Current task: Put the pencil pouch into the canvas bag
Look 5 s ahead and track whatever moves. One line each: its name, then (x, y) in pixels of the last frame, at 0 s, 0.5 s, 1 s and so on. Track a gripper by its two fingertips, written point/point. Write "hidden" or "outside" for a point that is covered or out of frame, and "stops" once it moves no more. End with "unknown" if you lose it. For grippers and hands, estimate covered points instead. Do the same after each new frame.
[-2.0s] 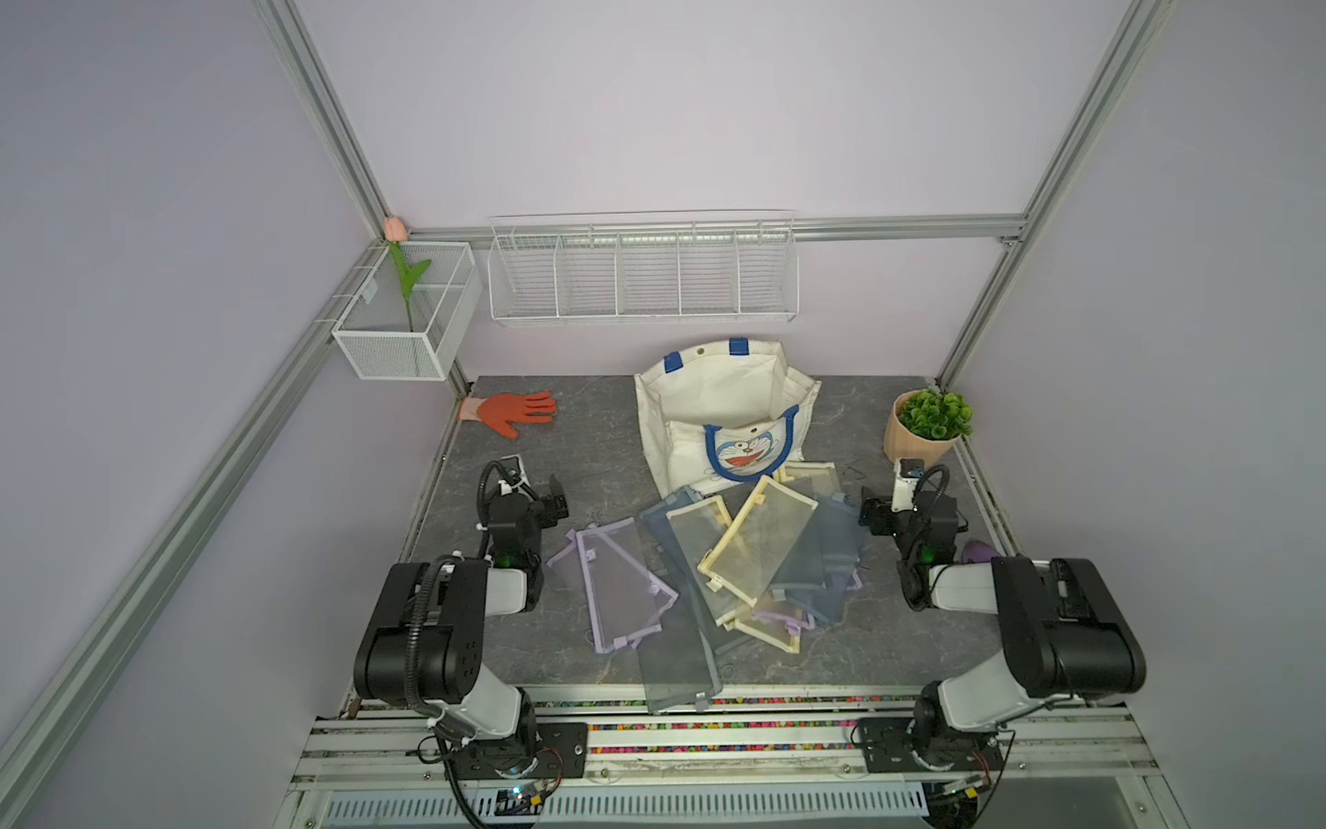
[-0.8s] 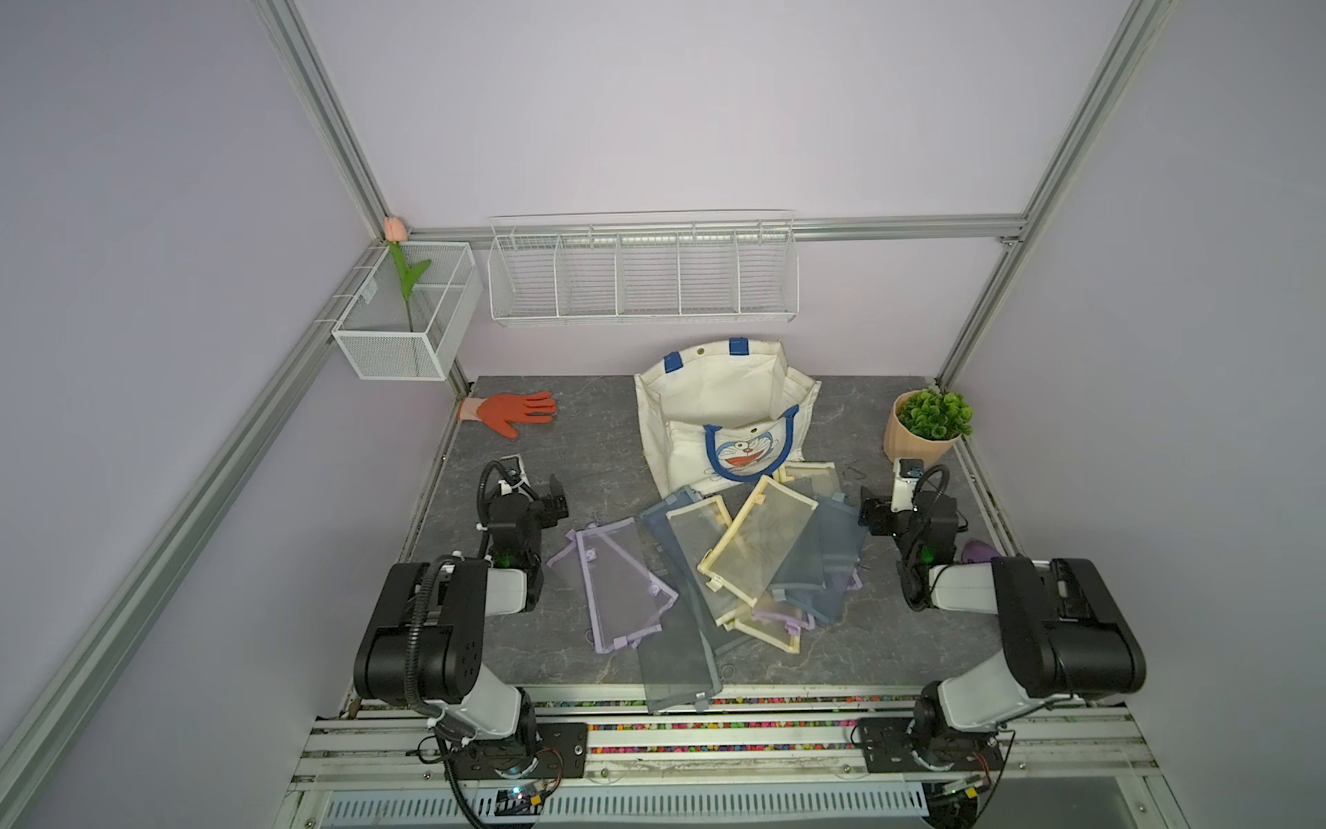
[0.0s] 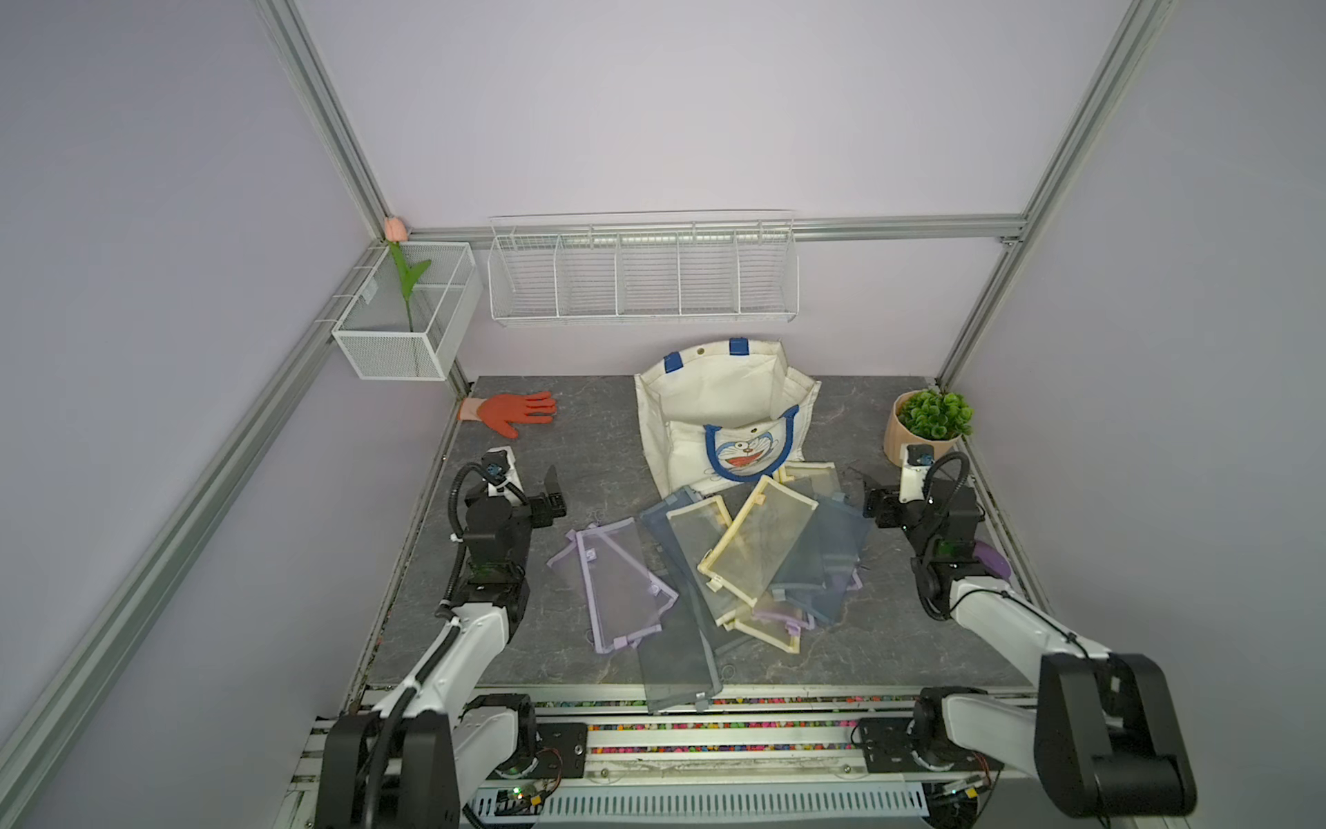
yellow mesh pouch: (758, 539) (758, 539) (758, 539) (758, 536) (758, 534) (765, 531) (766, 521) (739, 467) (719, 372) (722, 315) (727, 352)
robot's left gripper: (497, 477)/(553, 469) (536, 519)/(583, 498) (676, 528)/(716, 514) (703, 514)/(740, 501) (734, 531)/(758, 523) (735, 518)/(764, 507) (699, 494)/(734, 491) (744, 481)/(746, 481) (696, 347)/(698, 348) (706, 333)/(708, 335) (712, 349)/(714, 350)
robot's right gripper: (864, 476)/(911, 474) (833, 526)/(878, 523) (774, 558)/(809, 565) (759, 532)/(792, 546) (761, 524)/(773, 532) (772, 525)/(774, 525) (783, 529)/(784, 528) (762, 483)/(762, 482) (775, 480)/(800, 478) (797, 505)/(831, 509) (801, 504)/(835, 509)

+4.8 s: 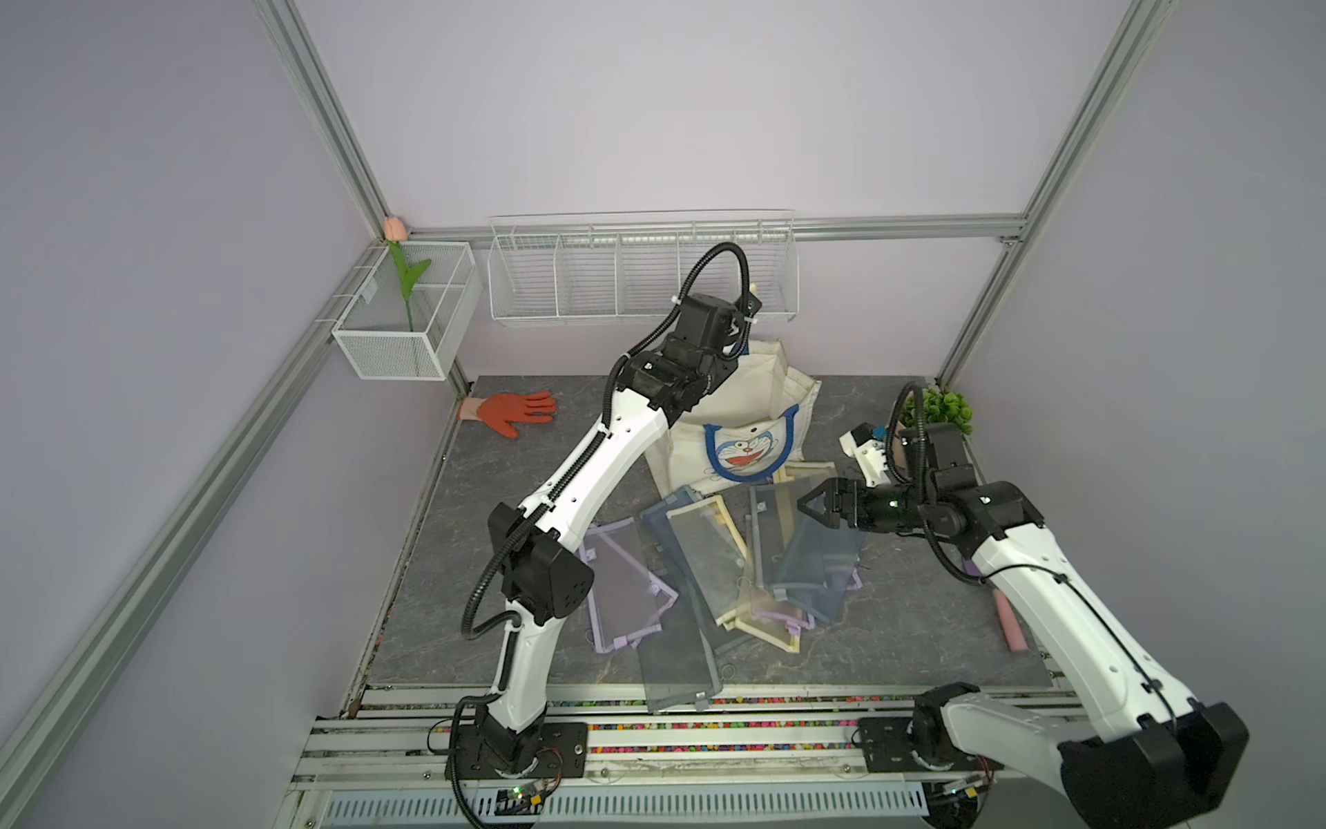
grey mesh pouch: (791, 535) (791, 535) (791, 535) (791, 535) (791, 535) (791, 535) (796, 530) (806, 509) (783, 479) (755, 409) (731, 340)
robot's left gripper: (708, 342)/(710, 344) (716, 369)/(717, 371) (712, 365)/(728, 381) (719, 355)/(746, 374) (733, 512)/(763, 518) (753, 540)/(773, 535) (764, 540)/(779, 534) (735, 505)/(763, 496) (734, 461)/(760, 459) (750, 444)/(751, 444) (725, 316)/(727, 317)
robot's right gripper: (799, 505)/(833, 509) (803, 504)/(838, 510) (806, 503)/(841, 510) (807, 510)/(843, 517) (797, 519)/(834, 534) (787, 520)/(814, 532) (791, 522)/(797, 525) (807, 505)/(808, 505) (792, 482)/(792, 481) (780, 464)/(784, 463) (791, 476)/(822, 479)

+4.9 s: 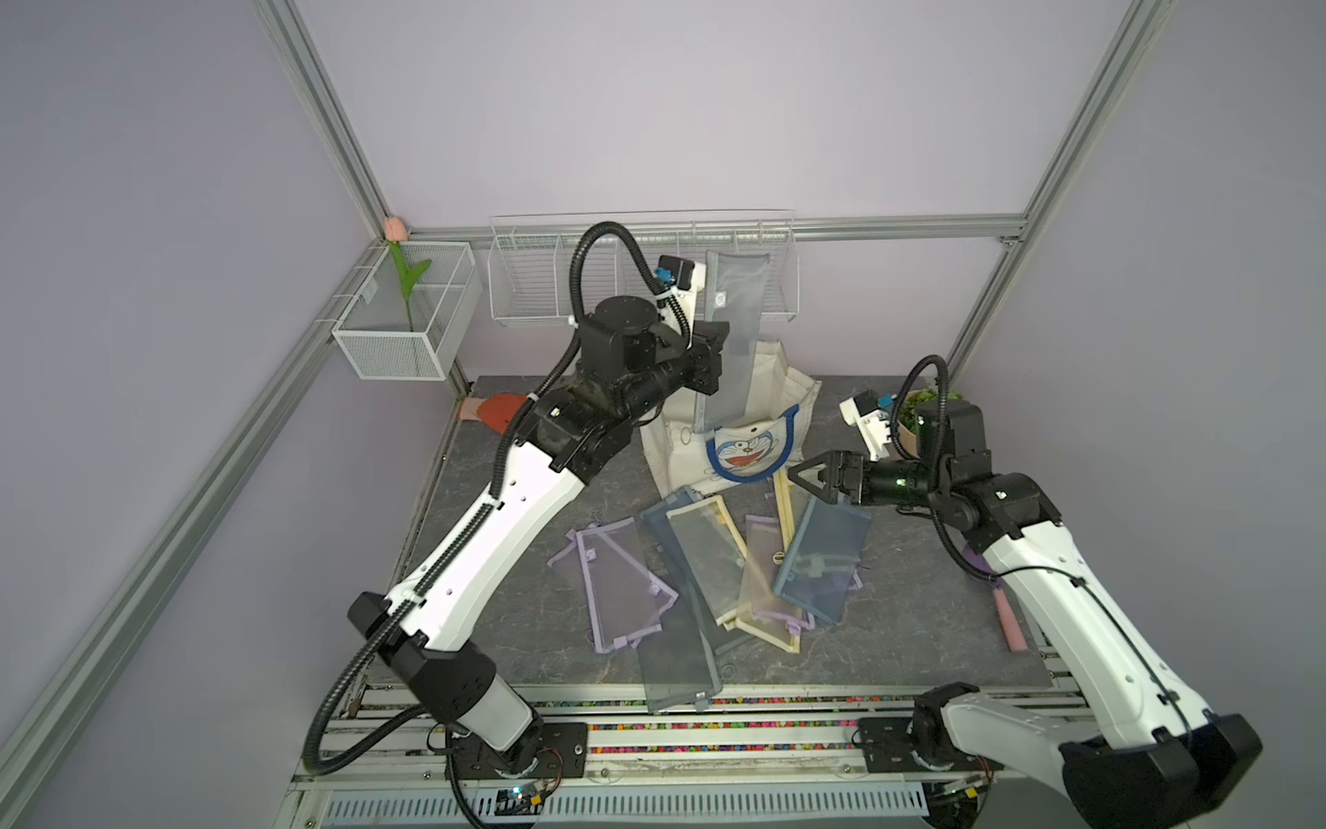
robot's left gripper: (725, 328)/(727, 329) (723, 344)/(725, 346) (728, 367)/(730, 369) (726, 368)/(742, 385) (734, 374)/(766, 398) (772, 513)/(806, 523) (790, 532)/(816, 533) (784, 537)/(801, 535) (792, 535)/(809, 534) (790, 538)/(809, 536) (770, 531)/(790, 528)
robot's right gripper: (789, 473)/(819, 476) (808, 486)/(843, 491) (812, 489)/(849, 495) (814, 490)/(851, 497) (827, 512)/(867, 527) (833, 534)/(868, 563) (828, 531)/(852, 553) (829, 531)/(854, 550) (827, 530)/(845, 542) (818, 532)/(833, 541) (810, 533)/(824, 541)

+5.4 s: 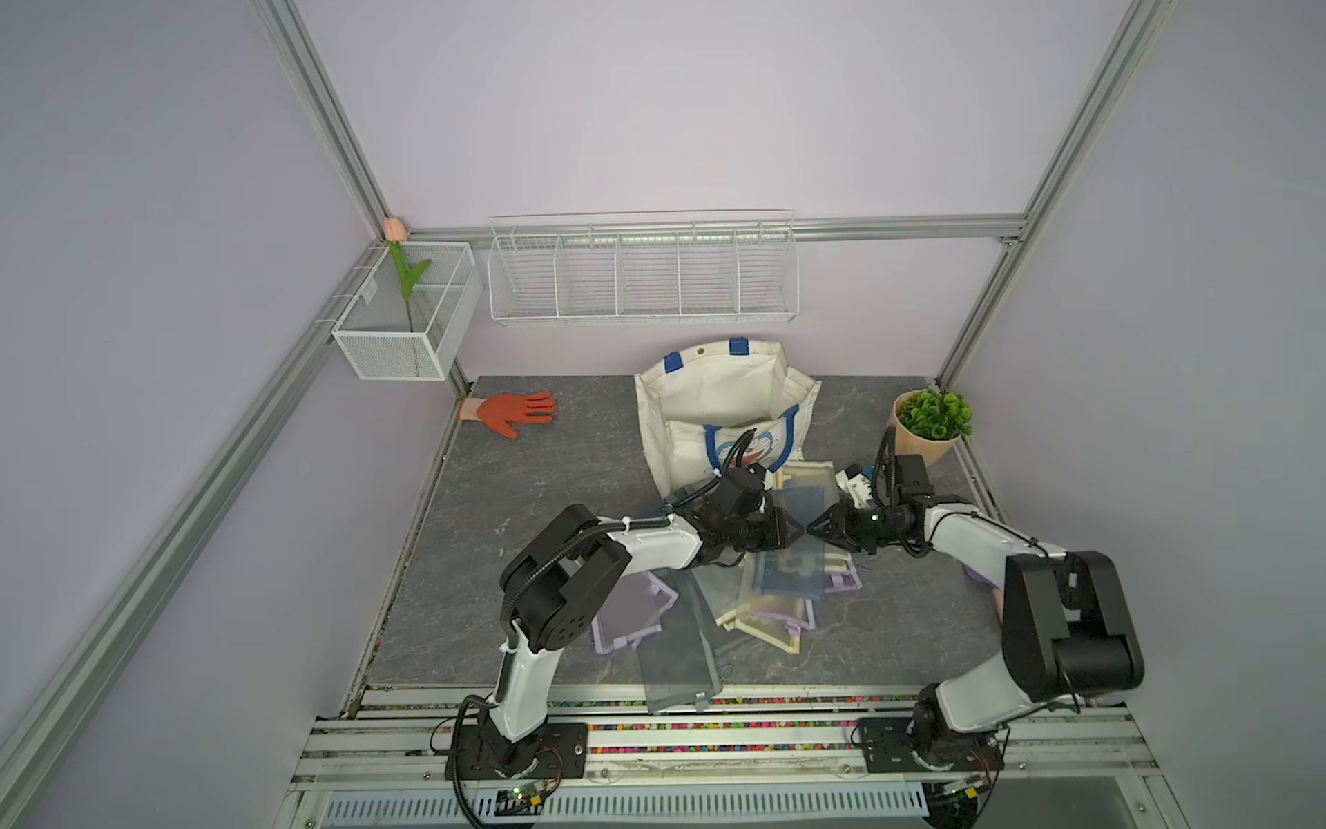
blue mesh pouch: (793, 543) (800, 537) (795, 504) (772, 489) (758, 460) (735, 359) (741, 359) (746, 377) hidden hidden hidden
robot's left gripper: (787, 534)/(803, 532) (768, 513)/(791, 510) (717, 478)/(753, 478) (745, 470)/(760, 471) (731, 444)/(733, 444) (712, 307)/(715, 308) (719, 345)/(720, 347) (733, 371)/(734, 372) (728, 366)/(743, 383) (733, 416)/(783, 450) (702, 528)/(751, 536)
robot's right gripper: (807, 529)/(814, 534) (811, 524)/(813, 525) (808, 497)/(809, 496) (791, 472)/(791, 472) (789, 469)/(799, 462) (794, 481)/(824, 480) (799, 484)/(831, 483) (802, 483)/(834, 483) (805, 485)/(838, 487) (819, 502)/(856, 512) (794, 537)/(831, 544)

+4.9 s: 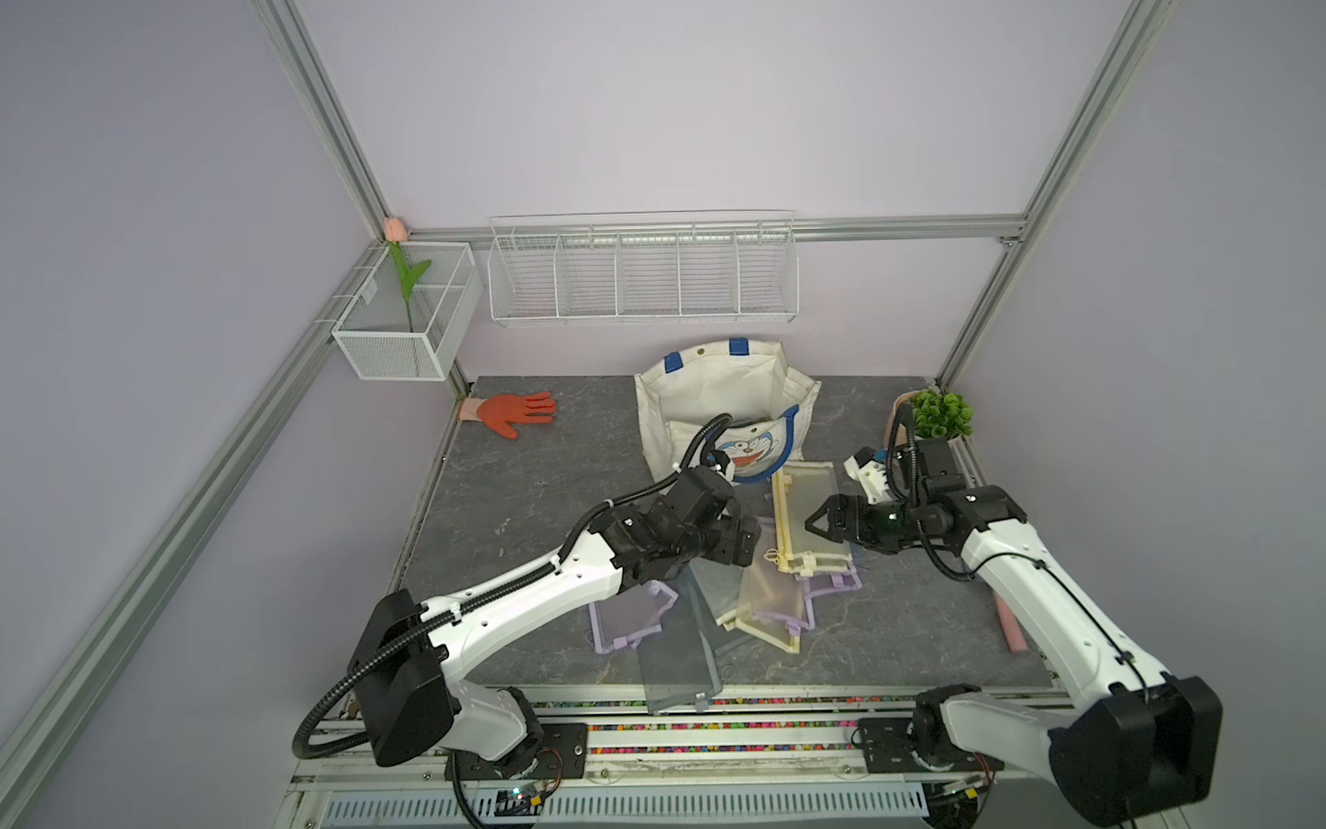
purple mesh pouch: (620, 587) (620, 587) (620, 587) (620, 587) (625, 580) (631, 574) (634, 570) (640, 568) (654, 564) (661, 551) (667, 535)
robot's left gripper: (706, 518)/(757, 531) (674, 565)/(712, 557) (632, 597)/(663, 580) (644, 611)/(673, 591) (661, 594)/(689, 574) (649, 579)/(679, 559) (576, 567)/(603, 543) (605, 567)/(625, 549) (634, 570)/(650, 555) (624, 569)/(642, 552) (614, 538)/(642, 517)
robot's right gripper: (806, 526)/(843, 535) (755, 566)/(790, 566) (697, 591)/(728, 579) (691, 605)/(725, 597) (710, 576)/(745, 574) (718, 569)/(753, 563) (670, 569)/(703, 561) (647, 569)/(674, 567) (654, 570)/(670, 568) (670, 561)/(672, 560) (678, 543)/(679, 543)

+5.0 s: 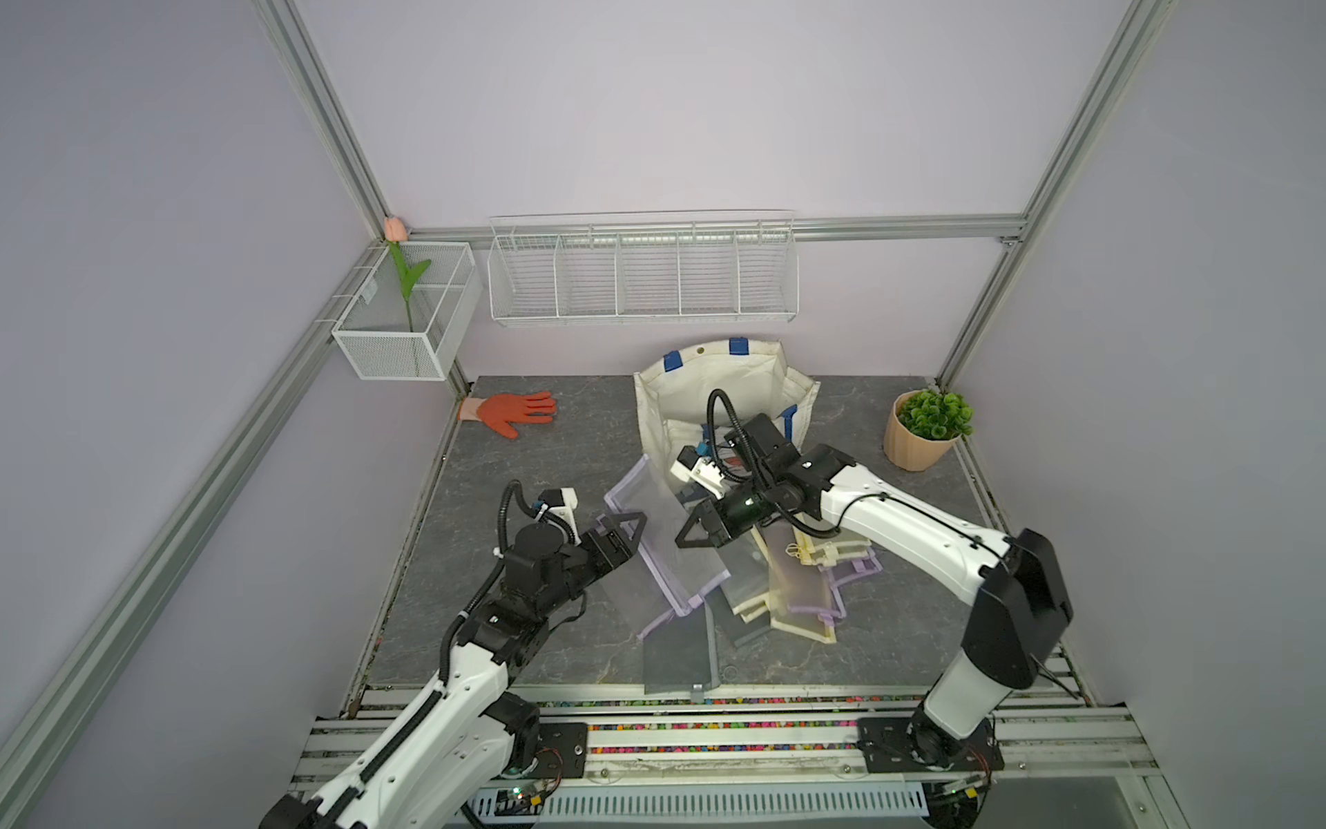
purple mesh pouch: (667, 535) (674, 504) (675, 438) (715, 322) (731, 346) (740, 375) (746, 390) stops
robot's left gripper: (614, 538)/(642, 517) (650, 489)/(671, 480) (665, 439)/(667, 439) (715, 296)/(717, 296) (728, 339)/(730, 340) (730, 370)/(731, 372) (736, 373)/(748, 385) (747, 353)/(762, 365) (718, 404)/(747, 422) (647, 496)/(696, 498) (609, 561)/(648, 539)
robot's right gripper: (678, 543)/(679, 543) (685, 511)/(686, 511) (710, 500)/(726, 497) (775, 503)/(808, 502) (789, 506)/(823, 507) (791, 505)/(826, 507) (792, 504)/(827, 507) (794, 504)/(828, 506) (796, 503)/(832, 503) (742, 521)/(776, 514) (679, 542)/(711, 533)

